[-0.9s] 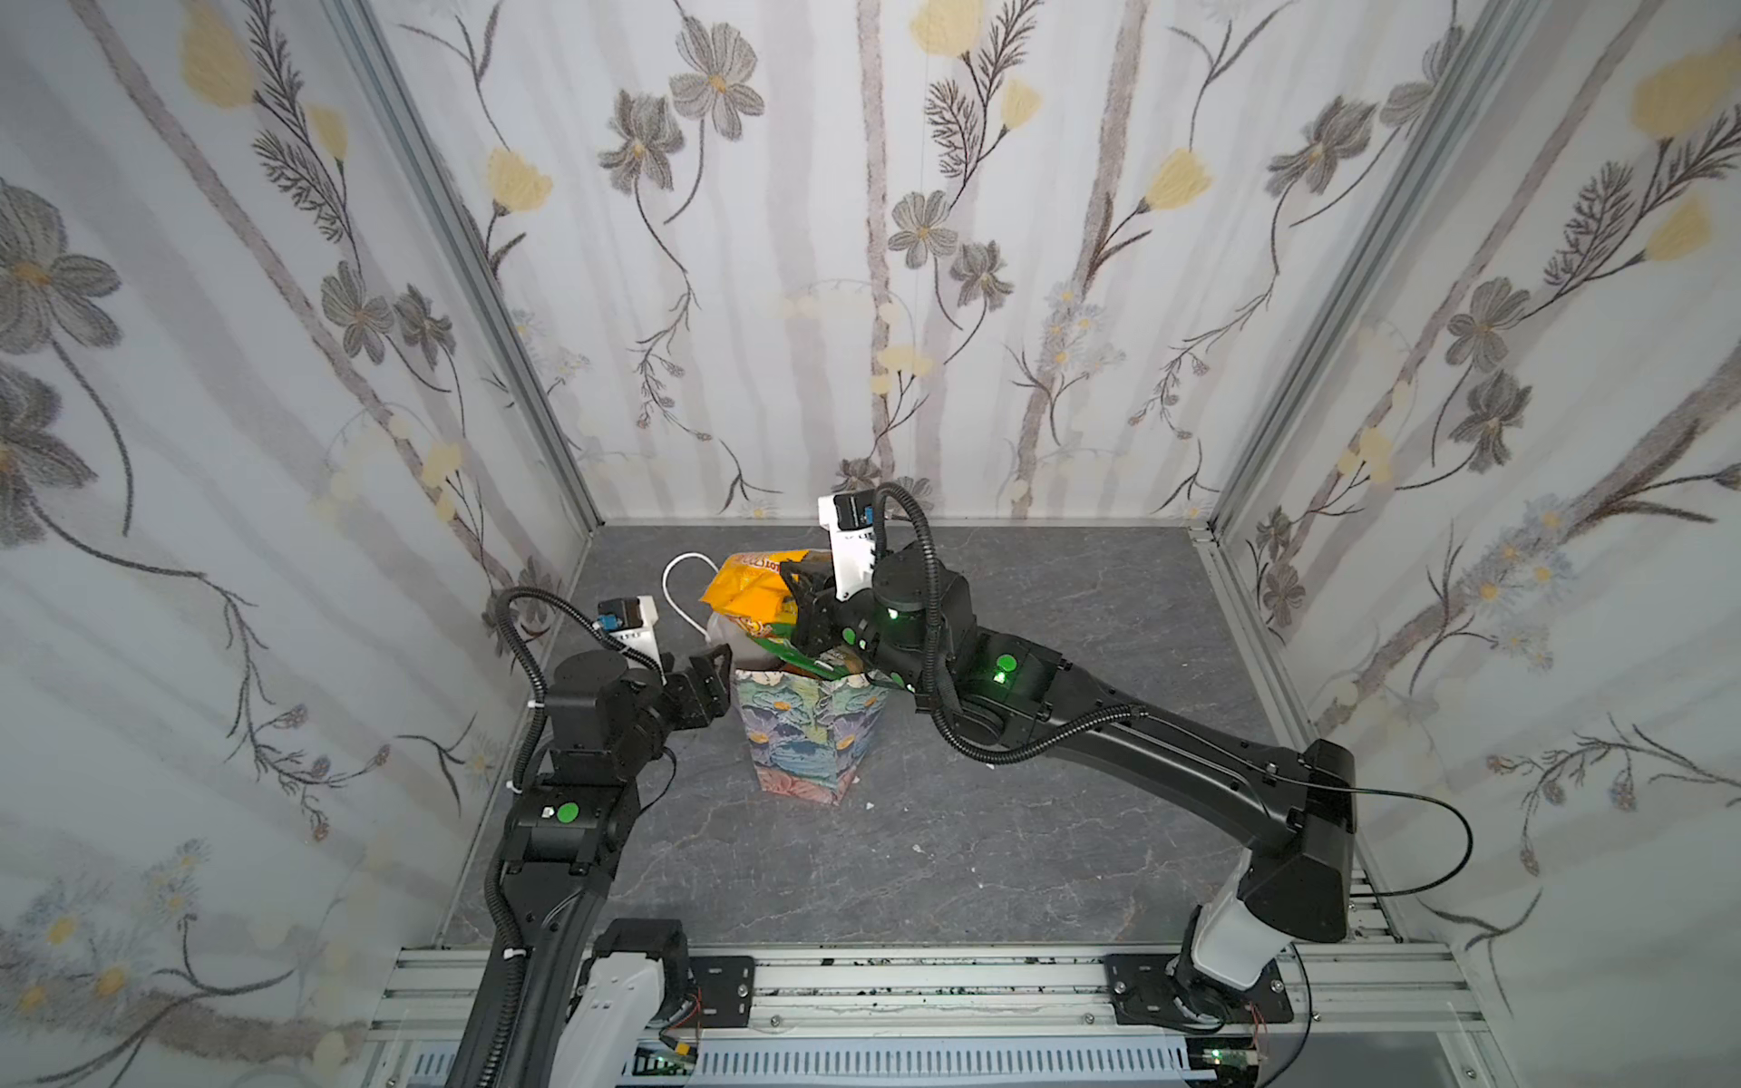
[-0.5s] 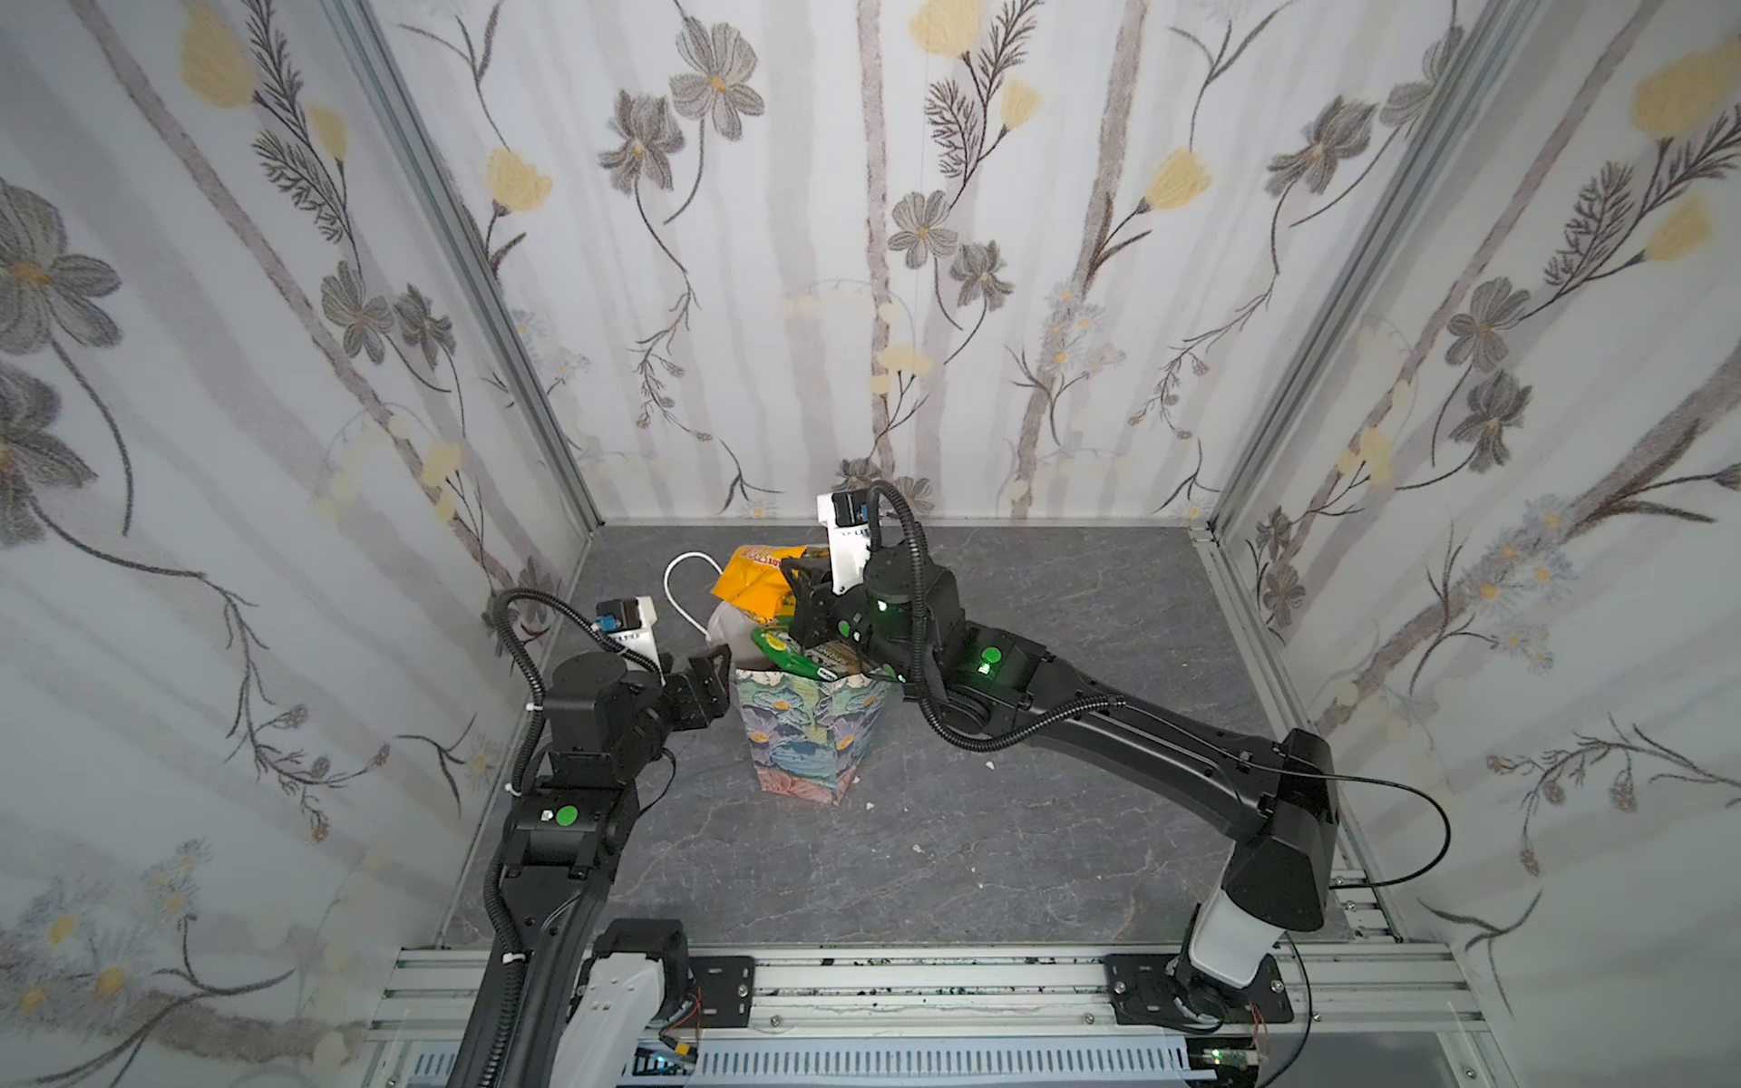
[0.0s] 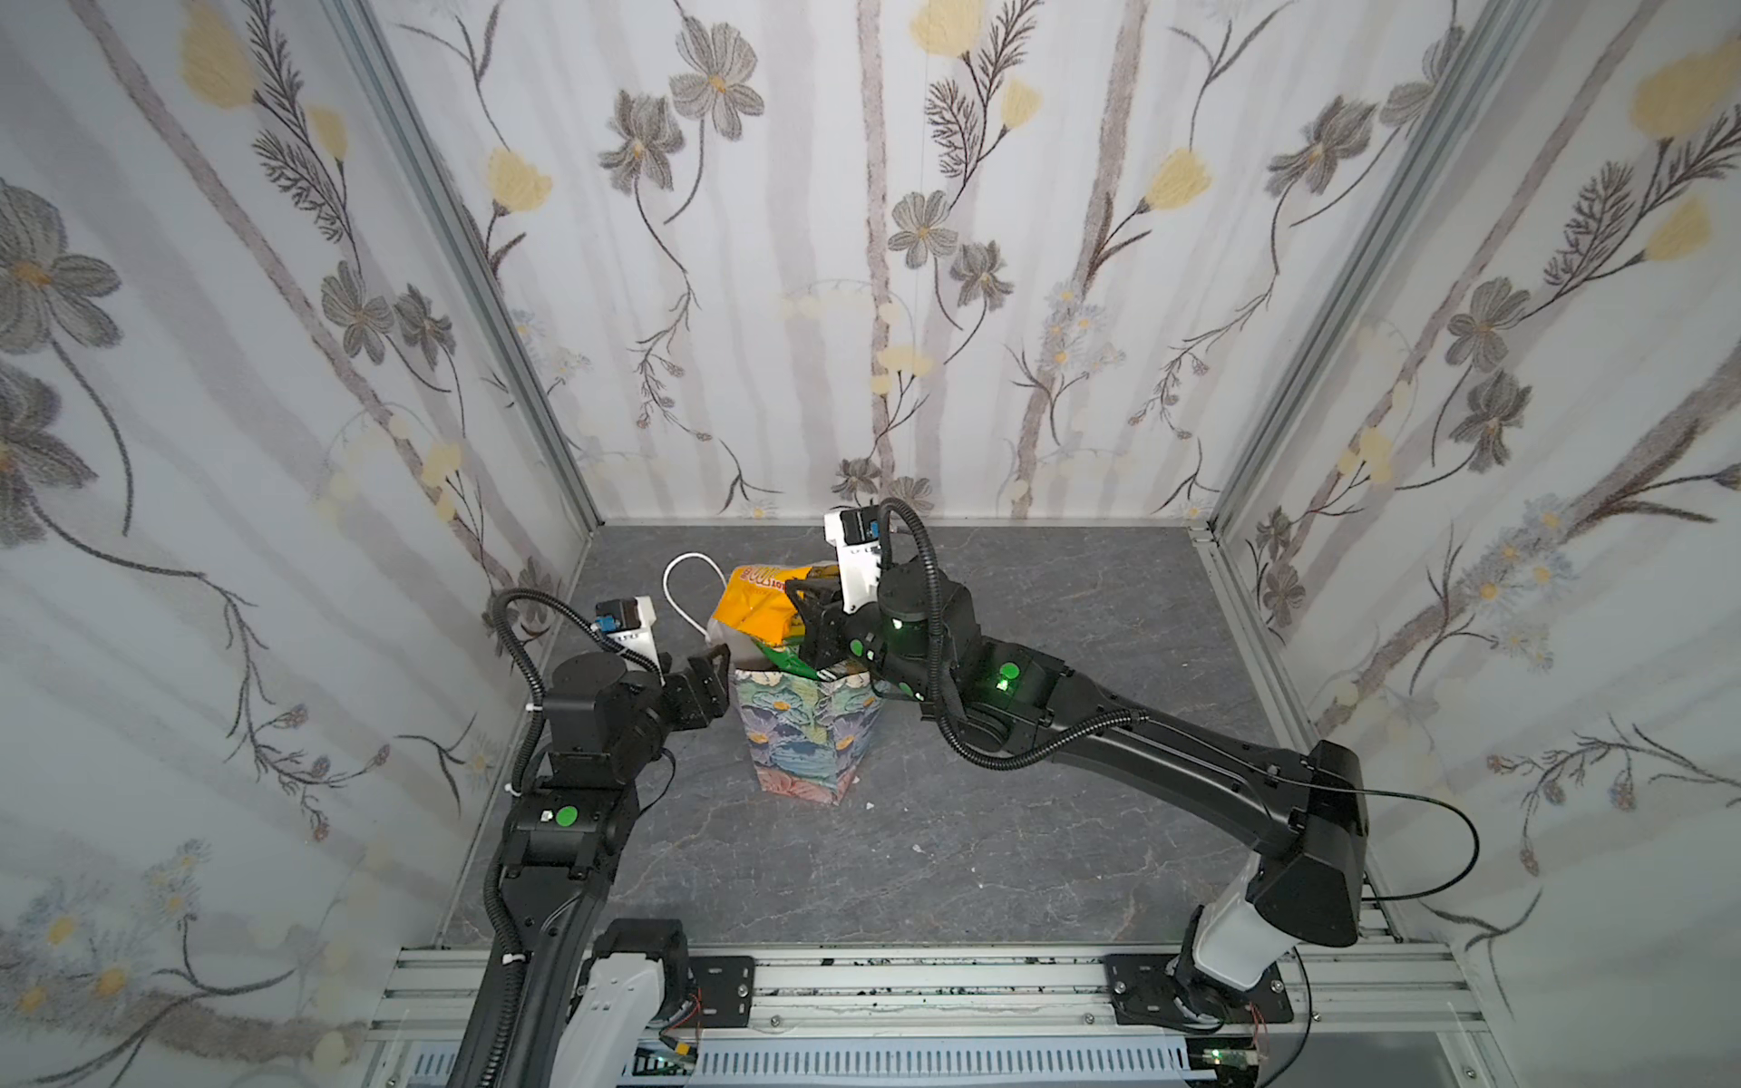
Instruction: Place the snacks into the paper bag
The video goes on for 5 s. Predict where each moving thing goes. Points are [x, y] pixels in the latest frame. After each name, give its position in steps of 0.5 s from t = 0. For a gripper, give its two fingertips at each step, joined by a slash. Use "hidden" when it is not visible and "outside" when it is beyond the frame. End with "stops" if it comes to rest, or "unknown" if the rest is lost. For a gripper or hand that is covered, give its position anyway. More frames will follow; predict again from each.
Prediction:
orange snack pouch: [778, 604] [772, 612] [775, 609] [808, 650] [817, 648] [823, 647] [824, 650] [826, 650] [831, 642] [868, 641] [889, 642]
colorful patterned paper bag: [808, 694] [808, 694] [808, 694] [808, 694] [810, 689] [812, 688] [813, 688] [819, 685] [835, 678] [872, 676] [889, 677]
robot's left gripper: [669, 658]/[723, 650] [667, 657]/[723, 649] [666, 657]/[722, 649] [653, 634]/[711, 625] [732, 603]/[790, 614] [791, 606]/[838, 618] [818, 615]/[856, 626] [831, 630]/[863, 638] [791, 554]/[854, 566] [616, 564]/[704, 553] [600, 629]/[680, 602]
robot's right gripper: [787, 586]/[787, 586] [787, 590]/[787, 590] [793, 584]/[795, 584] [775, 552]/[813, 536] [880, 643]/[922, 623] [878, 621]/[884, 618] [887, 619]/[887, 619] [900, 610]/[900, 610] [925, 578]/[925, 578] [994, 596]/[994, 596] [1055, 592]/[1122, 596]

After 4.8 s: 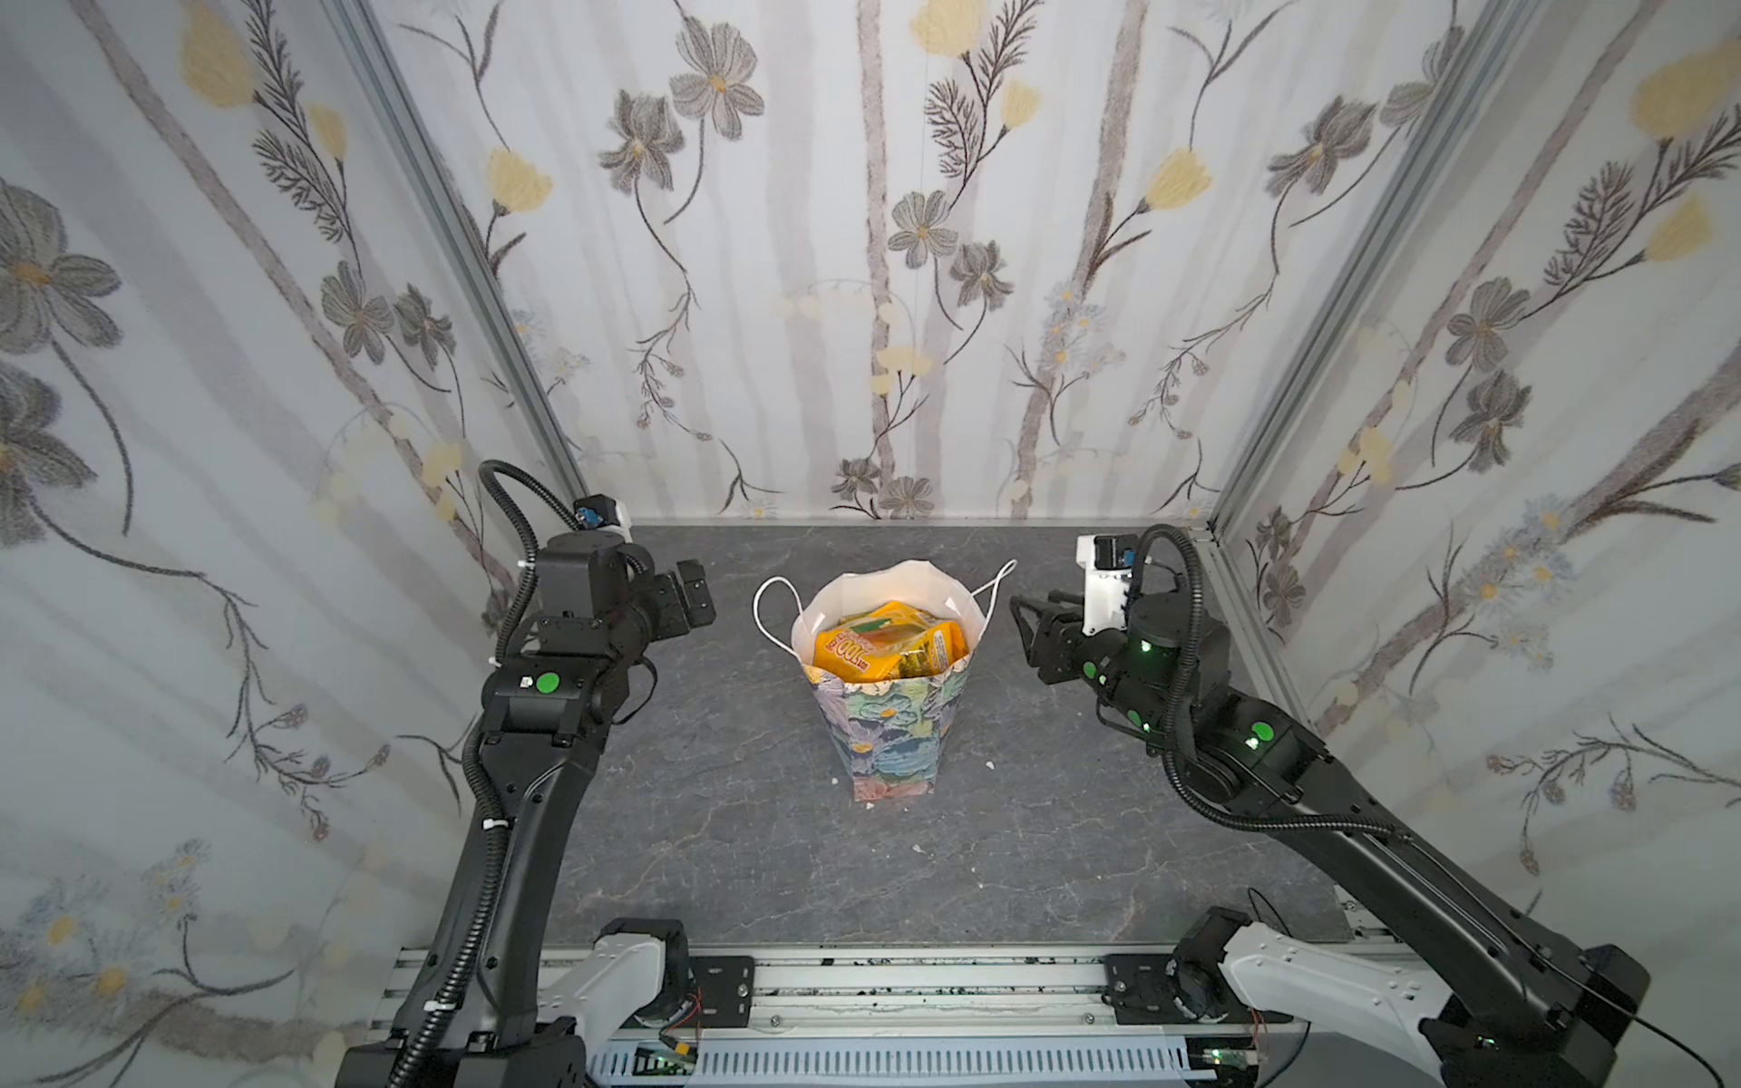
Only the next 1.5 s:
robot's left gripper: [615, 594]/[697, 576] [574, 702]/[645, 662] [599, 703]/[667, 673] [647, 662]/[713, 650]
robot's right gripper: [1012, 600]/[1051, 595] [1128, 632]/[1199, 657] [1142, 679]/[1211, 697] [1144, 657]/[1214, 675]

